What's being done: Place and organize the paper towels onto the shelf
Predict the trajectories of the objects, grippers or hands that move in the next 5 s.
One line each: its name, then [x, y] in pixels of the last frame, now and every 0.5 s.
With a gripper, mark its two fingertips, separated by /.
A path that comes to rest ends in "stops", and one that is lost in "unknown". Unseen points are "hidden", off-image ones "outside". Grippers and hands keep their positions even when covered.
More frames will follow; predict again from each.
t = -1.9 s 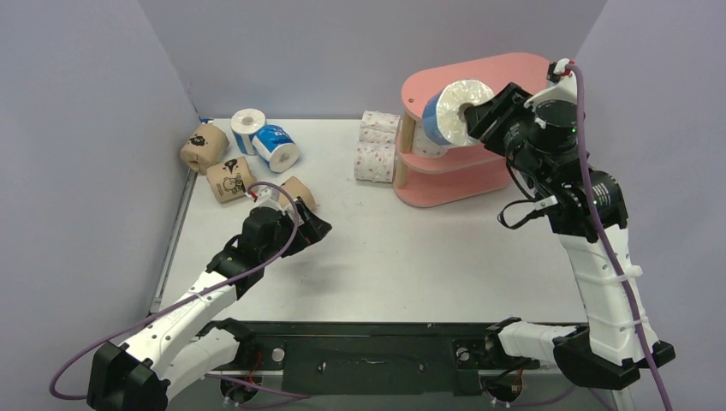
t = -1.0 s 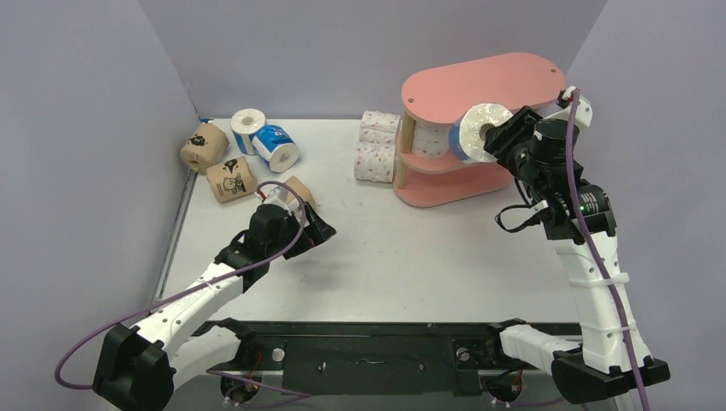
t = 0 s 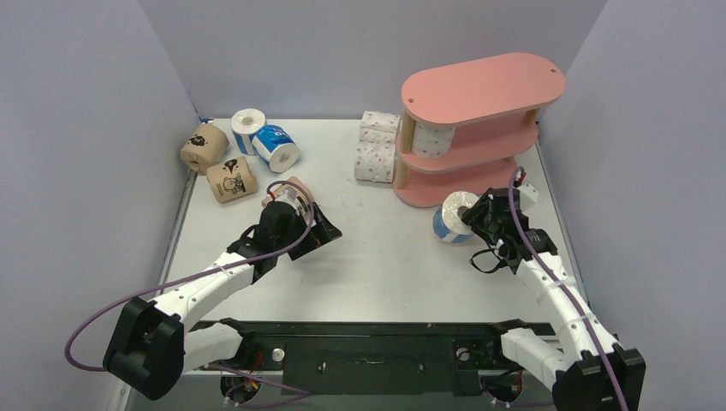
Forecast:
blue-wrapped white paper roll: [457, 217] [445, 200] [440, 191] [438, 188] [438, 188] [439, 186] [439, 186] [438, 185] [431, 179] [427, 174] [427, 174]
robot's right gripper: [467, 214]/[479, 224] [452, 195]/[462, 205] [450, 180]/[459, 191] [448, 180]/[459, 193] [446, 178]/[460, 196] [448, 173]/[462, 191] [465, 203]/[466, 205] [450, 199]/[451, 201] [440, 188]/[441, 189] [441, 185]/[441, 186] [458, 171]/[459, 173]

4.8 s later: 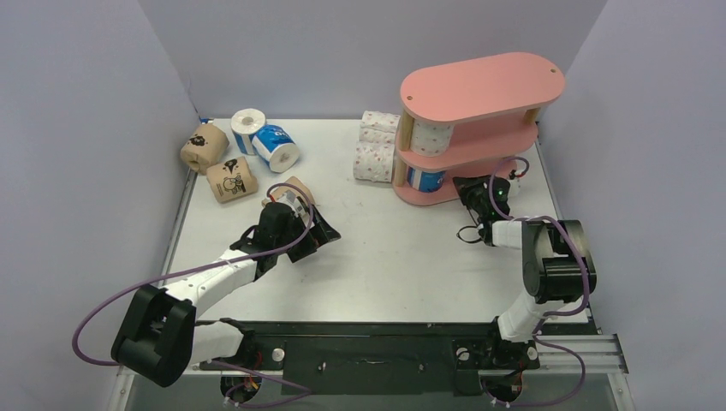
robot's left gripper: [315, 248]/[339, 234] [315, 246]/[338, 233] [314, 245]/[337, 231] [314, 245]/[337, 231] [314, 246]/[337, 232] [311, 248]/[334, 233] [294, 234]/[318, 218] [267, 227]/[287, 205] [267, 224]/[283, 202] [266, 222]/[279, 199] [271, 215]/[281, 196]
robot's right gripper: [455, 178]/[456, 180] [454, 170]/[455, 171] [452, 164]/[453, 166] [449, 166]/[449, 168] [444, 168]/[444, 170] [458, 171]/[459, 175] [449, 186]/[458, 200] [406, 245]/[423, 247] [403, 254]/[426, 254] stops

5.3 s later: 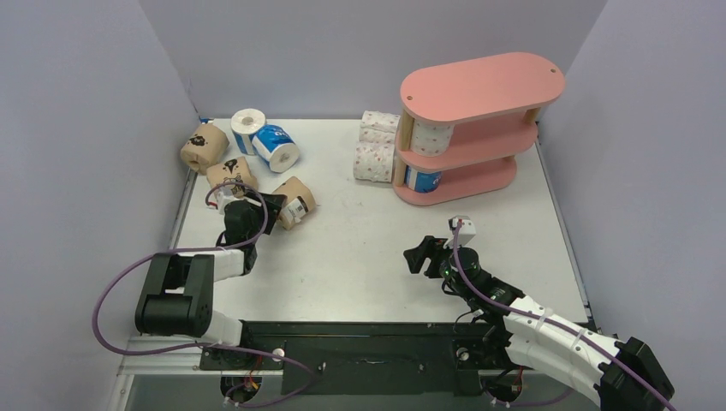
brown-wrapped paper roll: [289, 202] [289, 202] [318, 209] [358, 233] [366, 248] [370, 252] [370, 252] [370, 252] [370, 252] [371, 252] [400, 203]
robot's left gripper: [277, 210]/[283, 196] [280, 202]/[283, 196] [308, 193]/[315, 191] [363, 229]/[370, 233] [368, 239]/[379, 246] [350, 220]/[382, 237] [274, 232]/[305, 221] [273, 234]/[300, 221] [274, 239]/[301, 226] stops
robot's right gripper: [405, 252]/[427, 252] [407, 252]/[428, 252] [418, 247]/[440, 249] [436, 242]/[462, 247] [440, 246]/[467, 252] [428, 237]/[458, 243] [387, 232]/[414, 235] [371, 238]/[396, 238] [374, 243]/[396, 242] [374, 244]/[390, 244] [386, 221]/[398, 221]

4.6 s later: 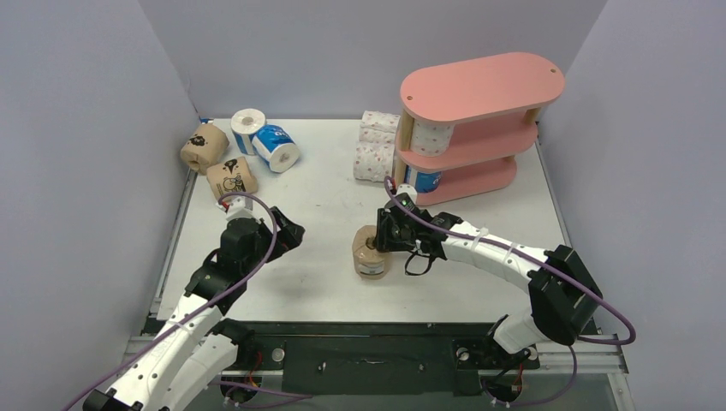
brown-wrapped paper roll: [371, 252] [411, 185] [450, 118] [460, 76] [456, 74] [455, 76] [453, 76] stops
robot's left gripper: [275, 241]/[302, 228] [274, 241]/[301, 228] [282, 225]/[308, 211] [293, 217]/[316, 202] stops
robot's right gripper: [376, 244]/[389, 243] [399, 197]/[411, 198] [474, 110]/[487, 116] [474, 76]/[486, 83] [470, 73]/[482, 81] [468, 74]/[479, 82] [467, 75]/[479, 83] [462, 69]/[480, 83] [458, 67]/[480, 84] [456, 60]/[481, 80] [462, 68]/[487, 87]

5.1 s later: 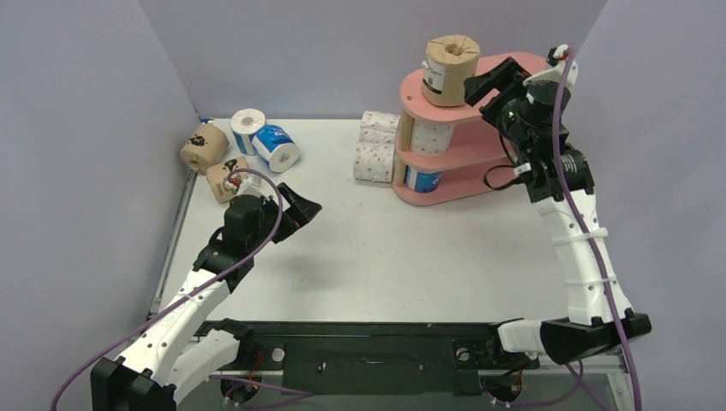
robot's left gripper: [297, 220]/[319, 205] [295, 220]/[317, 206] [294, 220]/[317, 206] [294, 222]/[317, 207] [294, 222]/[317, 208] [296, 216]/[319, 201] [313, 204]/[335, 191] [325, 209]/[347, 198] [318, 214]/[340, 204] stops
robot's right gripper: [468, 80]/[492, 97] [471, 87]/[489, 98] [460, 87]/[477, 96] [451, 87]/[468, 95] [442, 89]/[460, 96] [460, 102]/[478, 109] [462, 176]/[478, 184] [496, 180]/[507, 196] [513, 156]/[532, 174] [526, 139]/[551, 156] [526, 130]/[554, 148]

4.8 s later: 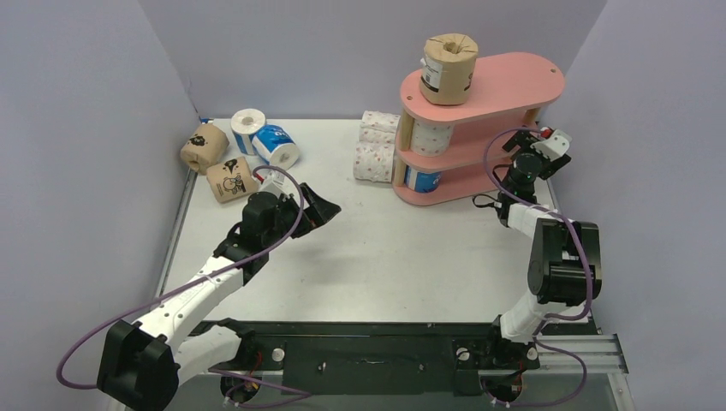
robot's right gripper: [526, 133]/[553, 152] [522, 123]/[551, 140] [527, 116]/[556, 134] [532, 113]/[560, 133] [535, 108]/[558, 123] [546, 116]/[548, 118] [556, 136]/[561, 142] [554, 120]/[558, 139] [556, 104]/[554, 123] [546, 85]/[541, 103] [538, 76]/[532, 93]

